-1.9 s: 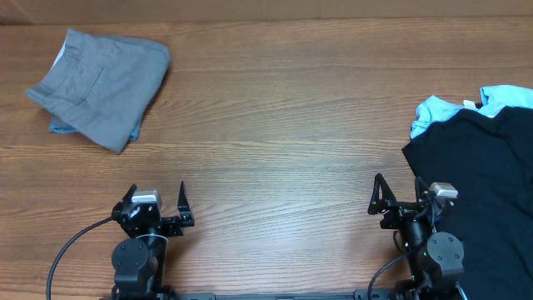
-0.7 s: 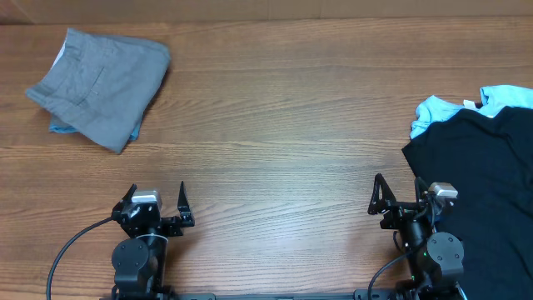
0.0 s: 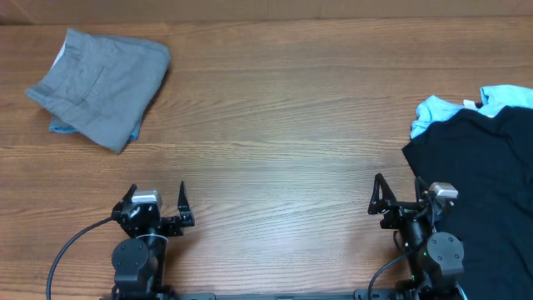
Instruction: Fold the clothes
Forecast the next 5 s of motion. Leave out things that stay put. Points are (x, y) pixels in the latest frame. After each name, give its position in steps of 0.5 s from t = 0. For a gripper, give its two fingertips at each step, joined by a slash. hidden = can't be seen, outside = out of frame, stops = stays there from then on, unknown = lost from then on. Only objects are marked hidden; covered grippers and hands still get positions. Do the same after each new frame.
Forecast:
robot's left gripper: (135, 187)/(180, 183) (135, 187)/(180, 183) (135, 187)/(180, 183) (135, 187)/(180, 183) (135, 187)/(180, 183) (135, 187)/(180, 183) (135, 187)/(180, 183) (153, 175)/(197, 181) (143, 141)/(190, 140) (155, 120)/(200, 117) (158, 126)/(201, 122)
robot's right gripper: (377, 177)/(415, 180) (377, 177)/(415, 180) (377, 177)/(415, 180) (377, 177)/(415, 180) (377, 177)/(415, 180) (377, 177)/(415, 180) (376, 178)/(415, 180) (362, 183)/(399, 173) (369, 158)/(408, 160) (360, 128)/(400, 139) (449, 151)/(473, 186)

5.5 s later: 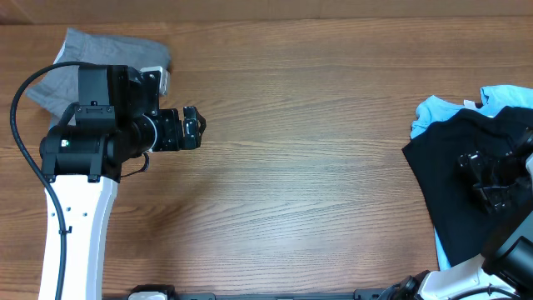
black t-shirt: (485, 188) (485, 188) (487, 181) (471, 178) (419, 175) (398, 173) (398, 173) (398, 173) (323, 163) (277, 159) (269, 158)
robot's left gripper: (158, 126)/(201, 123) (158, 126)/(201, 122) (158, 125)/(201, 121) (157, 120)/(201, 117) (156, 107)/(201, 105) (239, 106)/(277, 119) (254, 120)/(285, 132) (267, 138)/(269, 139) (192, 132)/(192, 132) (147, 109)/(173, 108) (250, 78)/(269, 88)
robot's right gripper: (454, 171)/(474, 204) (456, 185)/(463, 199) (467, 139)/(467, 139) (378, 94)/(378, 94) (307, 121)/(332, 116) (385, 106)/(418, 109) (382, 117)/(415, 121) (384, 116)/(418, 121) (392, 113)/(427, 120) (397, 110)/(436, 119) (390, 109)/(424, 122)

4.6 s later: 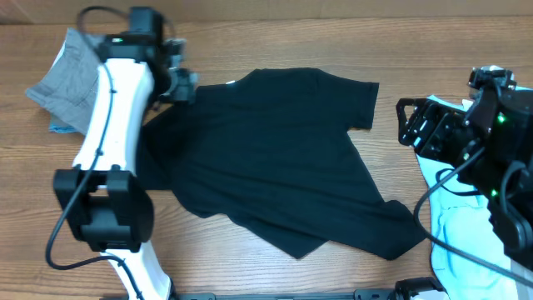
black t-shirt: (271, 158) (268, 158) (268, 158) (250, 140) (250, 140) (250, 140) (252, 137) (263, 122) (266, 122) (266, 122) (271, 124)
robot's left gripper: (168, 96)/(193, 97) (256, 82)/(275, 92) (251, 90)/(251, 90) (177, 68)/(178, 68) (173, 11)/(184, 11) outside (171, 9)/(197, 12) (171, 14)/(199, 17) (152, 18)/(188, 22) (123, 17)/(173, 23) (136, 41)/(179, 45)
robot's right gripper: (397, 109)/(435, 118) (390, 111)/(423, 124) (390, 117)/(423, 130) (372, 129)/(404, 143) (382, 147)/(405, 162) (380, 155)/(405, 168) (387, 164)/(387, 164) (408, 52)/(438, 65) (394, 97)/(429, 114) (370, 148)/(393, 164) (363, 166)/(364, 167)

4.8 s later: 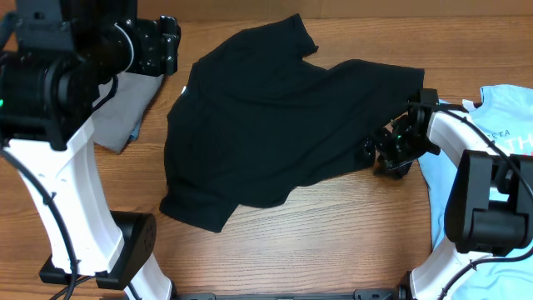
black t-shirt: (266, 122) (277, 128) (282, 132) (287, 135) (286, 136) (276, 139) (268, 144) stops
robot's left gripper: (130, 30)/(177, 36) (143, 56)/(184, 60) (140, 60)/(185, 65) (155, 127)/(197, 129) (174, 194)/(200, 192) (168, 210)/(168, 210) (155, 210)/(164, 205) (165, 192)/(172, 189) (165, 185)/(171, 181) stops
robot's right gripper: (356, 156)/(373, 171) (394, 172)/(394, 172) (400, 163)/(439, 183) (384, 144)/(419, 163) (377, 141)/(410, 159) (378, 142)/(413, 163) (378, 171)/(397, 186) (385, 195)/(400, 207) (386, 193)/(396, 202) (381, 176)/(382, 176) (381, 169)/(383, 171)

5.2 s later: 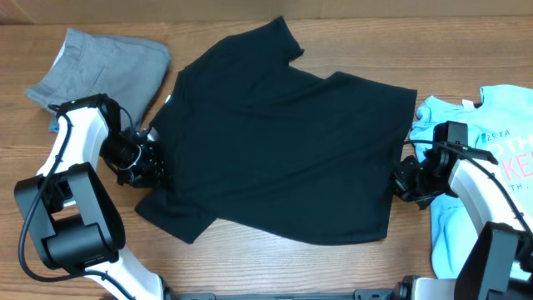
black t-shirt: (270, 144) (270, 144) (270, 144) (270, 144) (272, 142) (273, 141) (275, 140) (275, 140) (275, 140) (275, 136) (276, 134)
robot's left gripper: (164, 185)/(172, 180) (164, 184)/(172, 180) (164, 184)/(172, 180) (164, 183)/(172, 179) (165, 181)/(178, 174) (169, 167)/(184, 158) (183, 155)/(196, 149) (187, 153)/(197, 149) (173, 136)/(183, 134) (155, 145)/(185, 142) (160, 162)/(194, 152)
robot's right gripper: (389, 188)/(391, 190) (387, 168)/(387, 168) (400, 155)/(404, 160) (391, 199)/(399, 208) (373, 196)/(373, 196) (383, 164)/(384, 167) (385, 185)/(391, 192) (375, 229)/(382, 239) (387, 237)/(387, 237) (395, 217)/(395, 217) (397, 194)/(397, 194)

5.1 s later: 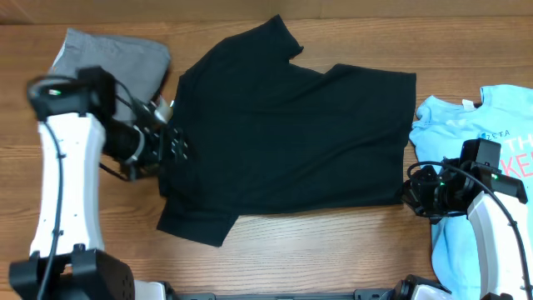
robot's left gripper: (169, 175)/(201, 164) (205, 218)/(237, 221) (206, 239)/(233, 242) (213, 249)/(222, 249) (198, 243)/(216, 246) (202, 232)/(218, 235) (206, 220)/(231, 224) (205, 236)/(221, 238) (209, 238)/(209, 238) (203, 234)/(204, 234) (199, 225)/(199, 225)
robot's right gripper: (397, 194)/(397, 194) (396, 192)/(396, 192) (396, 192)/(396, 192) (396, 193)/(396, 193) (396, 192)/(396, 192) (396, 192)/(396, 193) (396, 193)/(396, 193) (395, 195)/(395, 195) (396, 195)/(396, 195) (404, 212)/(404, 212) (407, 213)/(407, 213)

